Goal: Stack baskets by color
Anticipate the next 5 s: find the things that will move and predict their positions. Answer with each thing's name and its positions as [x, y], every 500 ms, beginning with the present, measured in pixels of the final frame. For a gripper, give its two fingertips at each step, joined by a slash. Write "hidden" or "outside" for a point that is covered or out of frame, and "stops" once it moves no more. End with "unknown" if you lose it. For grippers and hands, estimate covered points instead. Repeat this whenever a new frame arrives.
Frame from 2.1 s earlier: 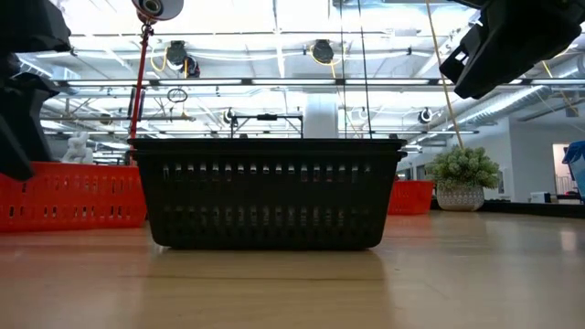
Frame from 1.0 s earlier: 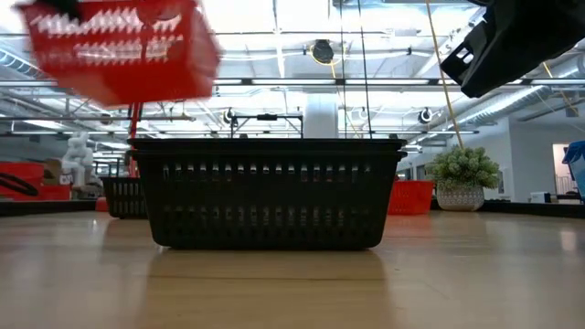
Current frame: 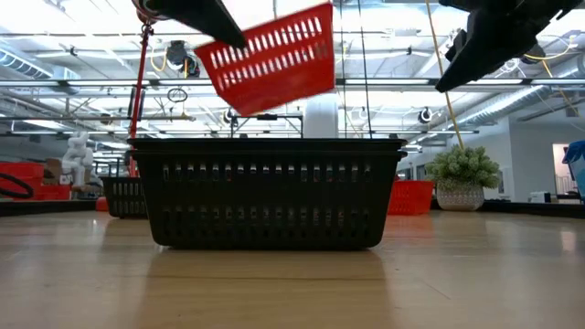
red plastic basket: [271, 59] [282, 115] [288, 139] [280, 148] [279, 151] [279, 154] hidden hidden hidden hidden hidden
robot's left gripper: [248, 48]/[248, 48] [261, 106]/[261, 107] [269, 130]/[269, 130] [260, 138]/[260, 139] [259, 144]/[258, 145] [260, 143]/[259, 145] [268, 115]/[269, 117] [247, 70]/[244, 63] stops
robot's right gripper: [438, 85]/[438, 85] [438, 92]/[437, 92] [437, 93]/[437, 93] [437, 93]/[437, 93] [437, 93]/[437, 93] [437, 93]/[437, 93] [436, 77]/[436, 77] outside outside outside outside

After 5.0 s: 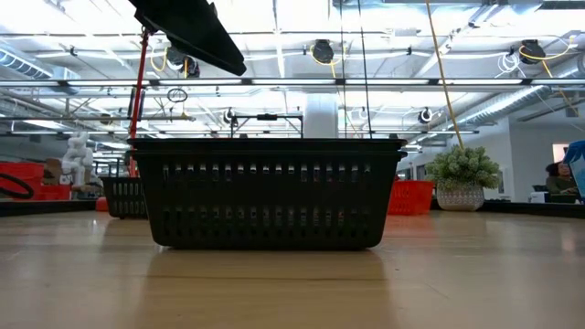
blue plastic basket: [583, 177] [580, 186] [565, 164] [499, 87] [386, 44] [310, 69] [297, 88] [284, 107] [292, 130] [294, 138] [294, 139]
robot's left gripper: [247, 71]/[244, 64] [247, 72]/[244, 65] [247, 72]/[244, 65] [223, 90]/[219, 87] [174, 100]/[166, 104] [146, 121]/[141, 124] [150, 122]/[147, 123] [151, 122]/[148, 123] [161, 118]/[159, 119] stops
robot's right gripper: outside outside outside outside [421, 45]/[421, 45] [324, 69]/[324, 69] [303, 93]/[303, 93] [302, 114]/[302, 114] [311, 135]/[311, 135] [312, 144]/[312, 144] [312, 144]/[312, 144]

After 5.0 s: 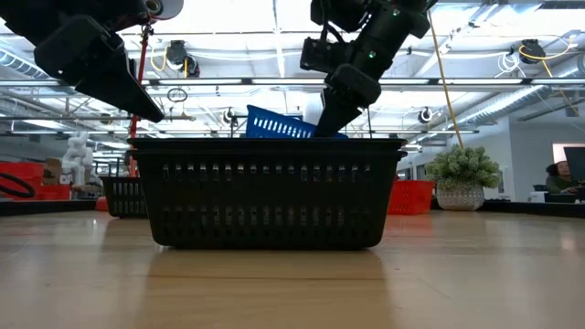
blue plastic basket: [294, 139] [294, 139] [293, 143] [292, 148] [295, 152] hidden hidden hidden hidden hidden hidden
robot's right gripper: [312, 144]/[312, 144] [312, 144]/[312, 144] [312, 147]/[312, 147] [312, 154]/[312, 154] [313, 155]/[313, 155] [310, 153]/[311, 152] [309, 152]/[309, 150] [309, 151]/[309, 150] [308, 150]/[308, 150] [310, 144]/[310, 141] [350, 161]/[349, 160]

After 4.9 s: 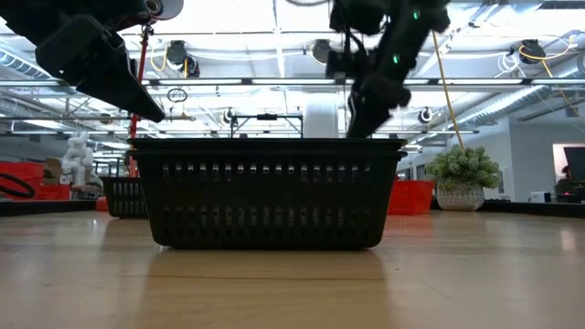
red plastic basket: [397, 197] [397, 197] [397, 197] [397, 197] [397, 197] [397, 197] [397, 197] [395, 197] [392, 197] [388, 193] [374, 169]
robot's left gripper: [165, 119]/[164, 121] [168, 119]/[168, 121] [169, 118]/[169, 120] [176, 123]/[175, 128] [204, 162]/[203, 162] [220, 190]/[220, 190] [223, 179]/[223, 179] [210, 99]/[210, 99] [206, 89]/[206, 89] stops
robot's right gripper: [345, 148]/[344, 147] [348, 176]/[348, 176] [334, 180]/[334, 180] [336, 177]/[336, 177] [347, 118]/[347, 118] [349, 87]/[349, 87] [349, 88]/[349, 88] [380, 137]/[380, 137] [405, 176]/[405, 173] [408, 182]/[407, 177] [410, 183]/[410, 183]

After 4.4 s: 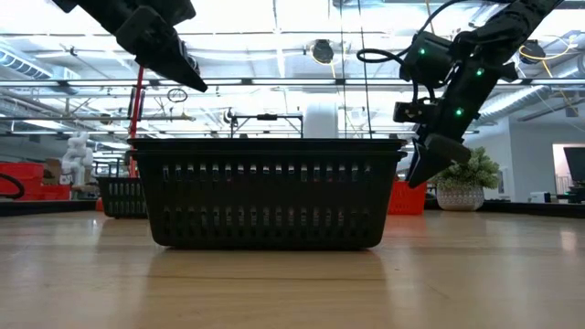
red plastic basket: [390, 197] [377, 174] [363, 150] [335, 107] [298, 52] [277, 53] [271, 95] [268, 120] [269, 132] [269, 144] [272, 163]
robot's left gripper: [206, 90]/[206, 89] [205, 90]/[205, 90] [199, 96]/[199, 95] [190, 87]/[189, 86] [187, 84]/[186, 84] [183, 90]/[183, 90] stops
robot's right gripper: [408, 182]/[407, 177] [411, 184]/[410, 182] [400, 156]/[400, 156] [378, 72]/[378, 72] [350, 2]/[350, 2] [324, 34]/[324, 34] [318, 82]/[318, 82] [318, 106]/[318, 106] [316, 124]/[316, 123] [319, 130]/[319, 129] [318, 135]/[317, 130]

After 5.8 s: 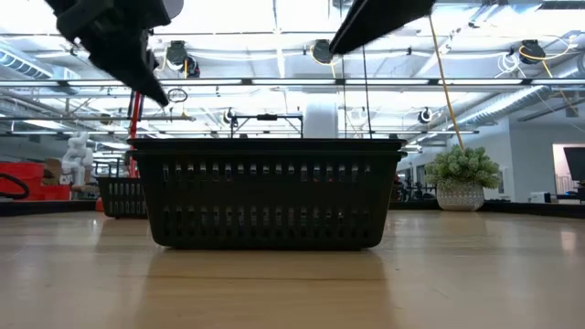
black plastic basket: [144, 197] [144, 197] [144, 197] [144, 197] [156, 167] [172, 128] [193, 59] [205, 33] [229, 34] [233, 38] [249, 29]
robot's left gripper: [169, 105]/[168, 104] [143, 153]/[134, 153] [134, 174]/[123, 180] [124, 180]/[118, 183] [121, 189]/[114, 194] [132, 157]/[132, 158] [133, 60]/[132, 60] [127, 40]/[126, 40] [150, 43]/[147, 44] [147, 39]/[142, 42] [159, 13]/[156, 14]
robot's right gripper: [333, 58]/[329, 57] [345, 8]/[340, 12] [342, 6]/[336, 8] [342, 6]/[336, 8] [342, 6]/[336, 8] [342, 6]/[336, 8] [343, 6]/[337, 9] outside outside [303, 6]/[296, 9] [307, 4]/[305, 5]

